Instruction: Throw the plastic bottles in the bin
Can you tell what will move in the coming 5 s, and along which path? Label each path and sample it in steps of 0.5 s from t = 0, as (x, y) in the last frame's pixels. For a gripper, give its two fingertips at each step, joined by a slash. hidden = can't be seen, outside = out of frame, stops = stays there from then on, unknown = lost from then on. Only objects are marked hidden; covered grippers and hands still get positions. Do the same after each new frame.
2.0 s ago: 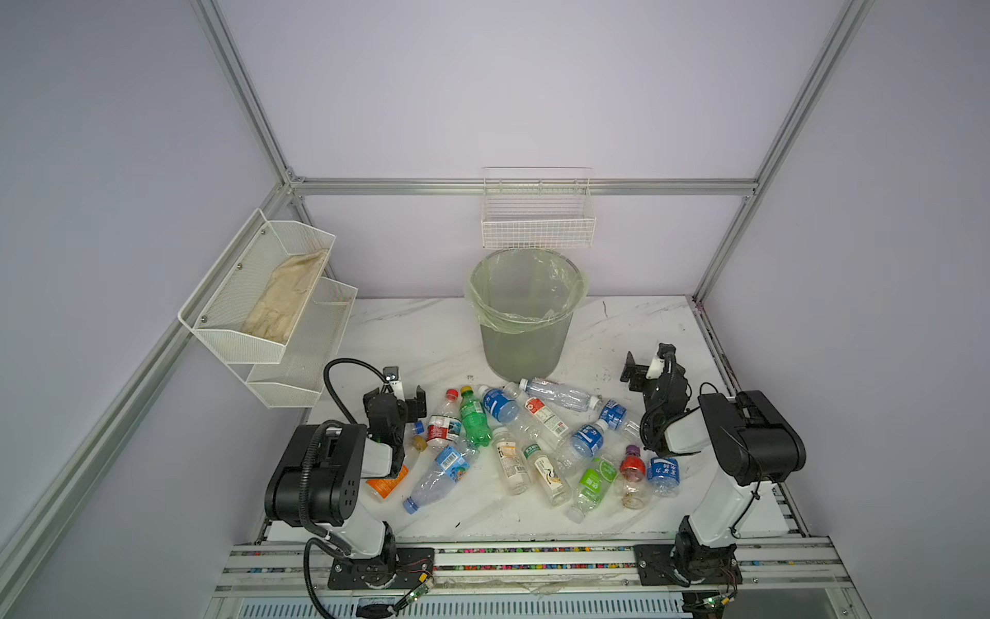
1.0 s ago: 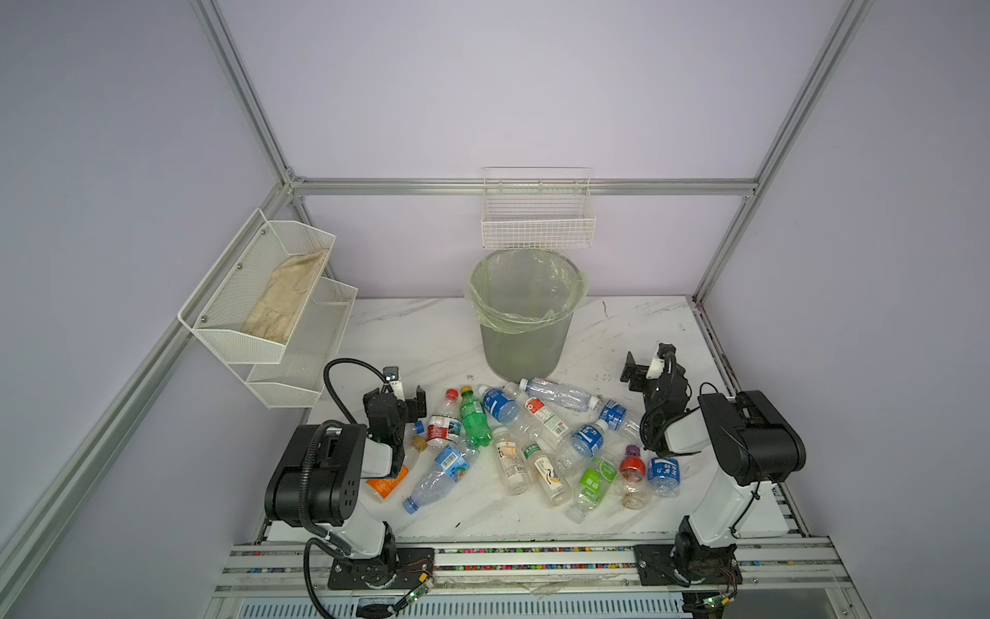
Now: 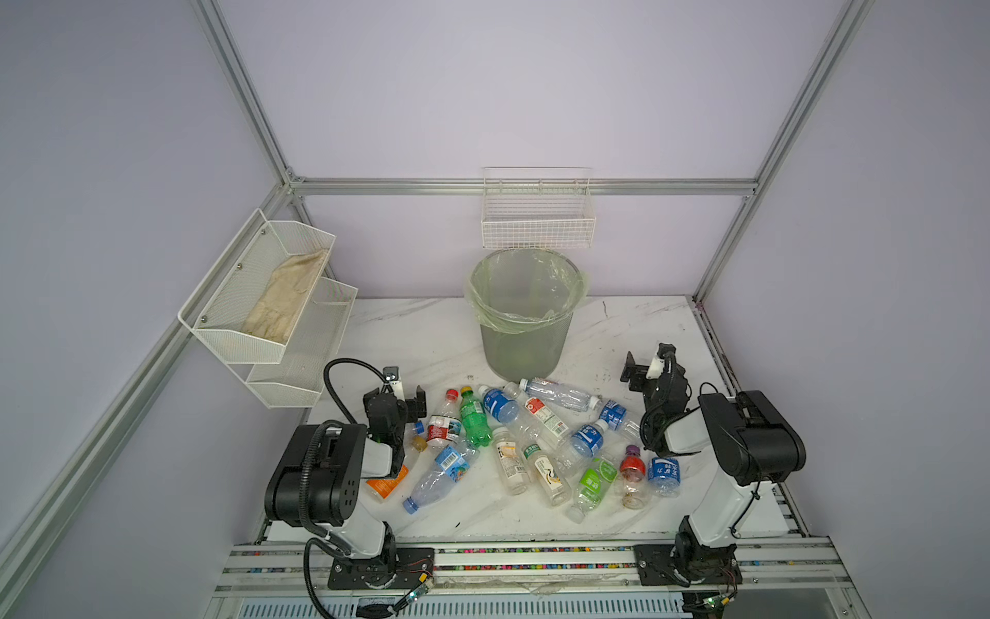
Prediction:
robot's left gripper: (380, 389)/(418, 388) (380, 389)/(418, 388) (380, 389)/(418, 388) (380, 389)/(418, 388) (380, 390)/(418, 388) (362, 363)/(403, 358) (345, 355)/(393, 346) (358, 396)/(405, 392) (379, 396)/(425, 397) (417, 414)/(457, 421) (429, 447)/(466, 445)
robot's right gripper: (629, 354)/(665, 357) (629, 354)/(665, 357) (629, 354)/(665, 357) (629, 354)/(665, 357) (629, 354)/(665, 357) (629, 354)/(665, 357) (636, 354)/(674, 359) (693, 286)/(730, 304) (661, 334)/(694, 354) (666, 356)/(703, 373) (659, 359)/(695, 374)

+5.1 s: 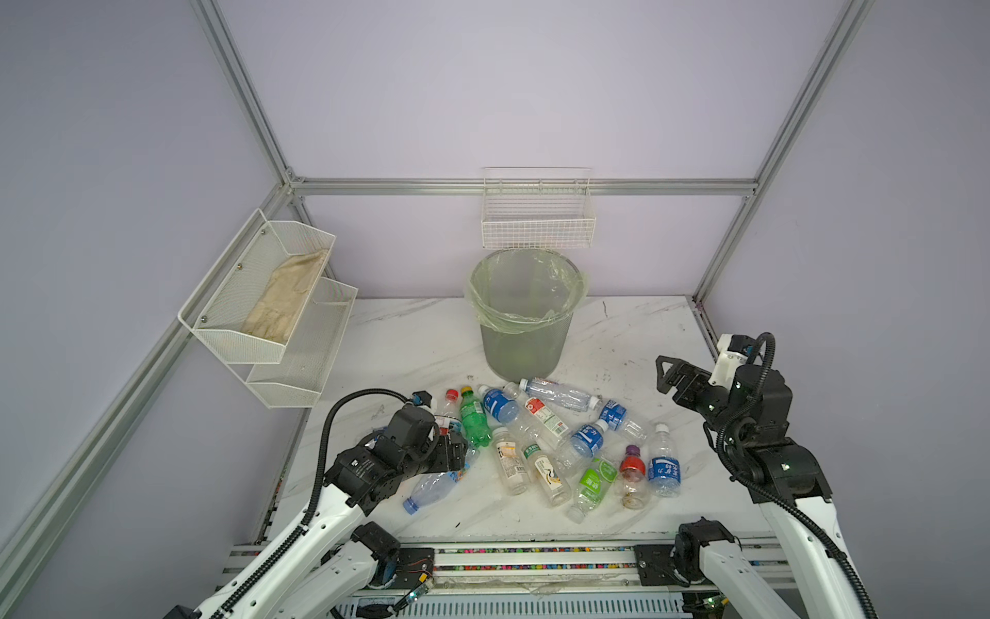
clear bottle with light blue label: (441, 477) (441, 477) (443, 479) (447, 486) (449, 491) (452, 485) (459, 452) (456, 402) (456, 356) (475, 321) (515, 283)
robot's left gripper: (429, 449)/(466, 445) (432, 455)/(470, 450) (432, 465)/(470, 462) (437, 466)/(472, 464) (445, 467)/(467, 466) (447, 464)/(465, 464) (457, 425)/(476, 425) (455, 382)/(473, 384) (440, 334)/(456, 339) (467, 316)/(484, 322) (514, 240)/(535, 245)

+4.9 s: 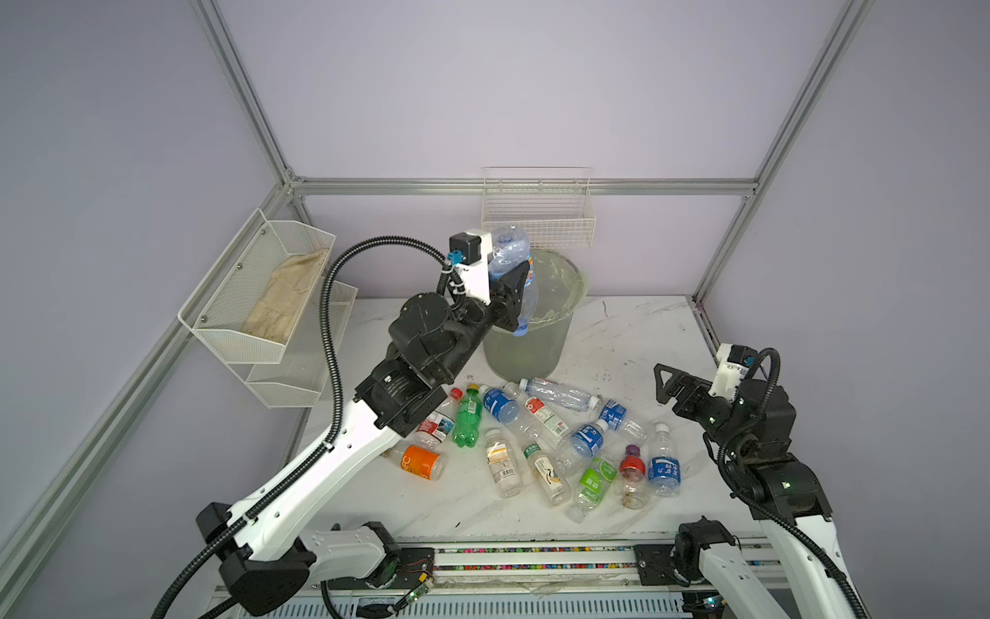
clear bottle with light blue label: (514, 275) (523, 314) hidden hidden hidden hidden hidden hidden hidden hidden hidden
robot's left gripper: (506, 258)/(526, 264) (518, 232)/(564, 244) (475, 202)/(533, 214) (449, 312)/(498, 325) (415, 384)/(461, 396) (397, 414)/(442, 423) stops
robot's right gripper: (656, 367)/(691, 379) (658, 367)/(693, 379) (655, 368)/(689, 379) (644, 369)/(678, 380) (631, 373)/(662, 385) (609, 382)/(640, 391) (532, 394)/(563, 387) (496, 415)/(526, 401) (496, 421)/(524, 406) stops

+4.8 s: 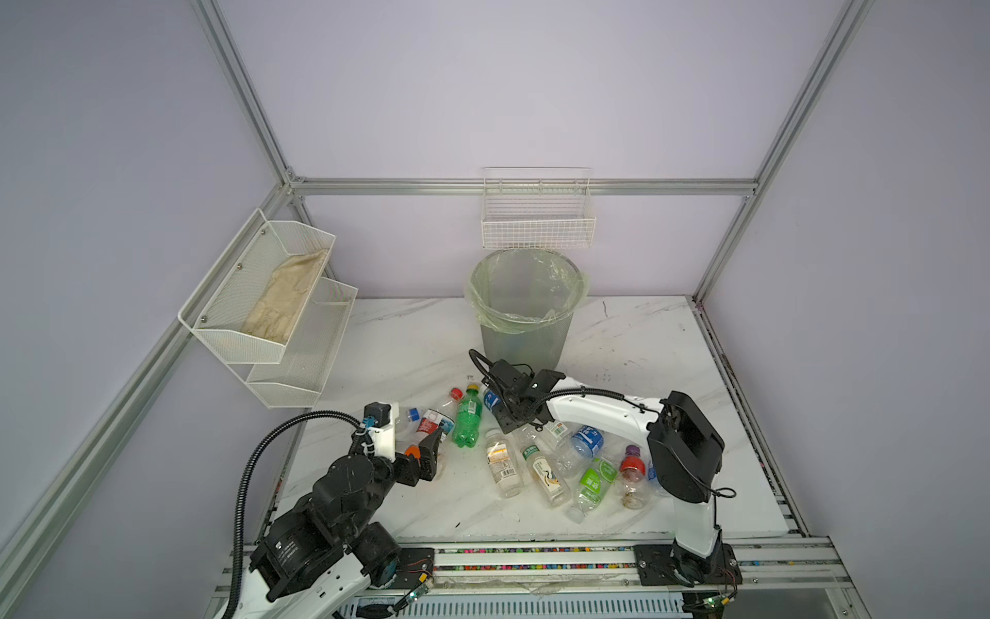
blue label bottle with white cap: (507, 413) (507, 414) (507, 415) (507, 416) (506, 422) (505, 425) (504, 423) (535, 379) (586, 309) (579, 294) (548, 243)
robot's right gripper: (501, 420)/(519, 409) (501, 417)/(518, 408) (502, 417)/(516, 409) (499, 419)/(519, 407) (497, 427)/(521, 413) (496, 435)/(519, 421) (497, 432)/(515, 421) (494, 396)/(514, 386) (561, 331)/(580, 323) (556, 311)/(579, 308) (531, 261)/(555, 260)

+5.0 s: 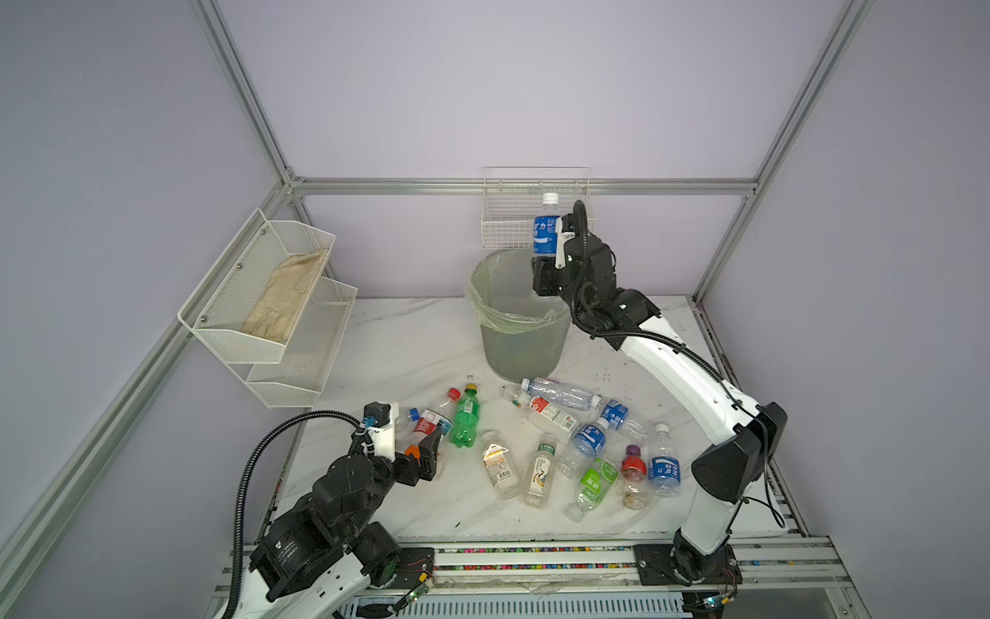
blue label bottle with white cap: (548, 243) (538, 240) (534, 291) (533, 322) stops
robot's left gripper: (396, 420)/(441, 430) (396, 420)/(441, 430) (396, 420)/(441, 430) (397, 420)/(441, 430) (398, 421)/(443, 427) (397, 434)/(439, 422) (376, 455)/(413, 426) (376, 475)/(409, 440) (388, 477)/(413, 445) (396, 481)/(417, 453) (403, 478)/(416, 459)
robot's right gripper: (531, 261)/(555, 260) (525, 258)/(551, 255) (514, 254)/(557, 250) (543, 267)/(586, 262) (555, 308)/(595, 307) (551, 333)/(590, 331) (550, 351)/(588, 349) (554, 357)/(592, 355) (555, 363)/(592, 362) stops

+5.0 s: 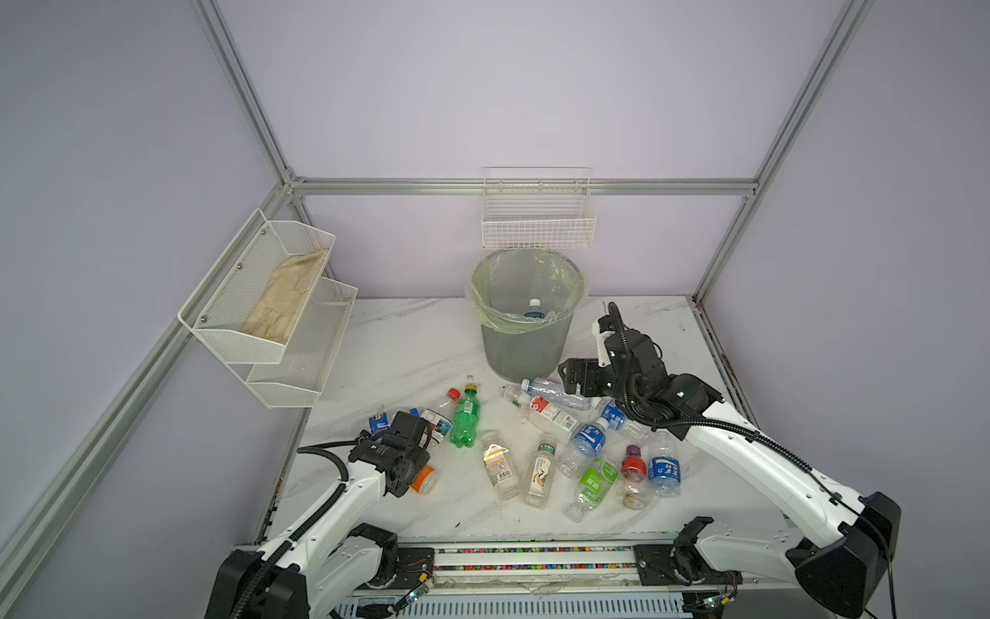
orange label bottle: (407, 466) (405, 464) (419, 423) (450, 371) (483, 323) (506, 297) (524, 292) (532, 311) hidden hidden hidden
robot's left gripper: (403, 478)/(416, 459) (400, 478)/(413, 459) (414, 431)/(429, 415) (441, 371)/(459, 364) (478, 326)/(499, 325) (497, 301)/(519, 302) (519, 277)/(541, 279) (518, 250)/(563, 253) (504, 242)/(554, 247) (479, 285)/(526, 288) (449, 350)/(493, 351)
robot's right gripper: (559, 368)/(597, 368) (563, 367)/(601, 367) (566, 373)/(604, 373) (567, 375)/(604, 376) (570, 383)/(607, 383) (570, 390)/(608, 390) (571, 395)/(609, 394) (574, 394)/(611, 393) (574, 394)/(611, 393) (571, 401)/(608, 398) (563, 408)/(599, 405)

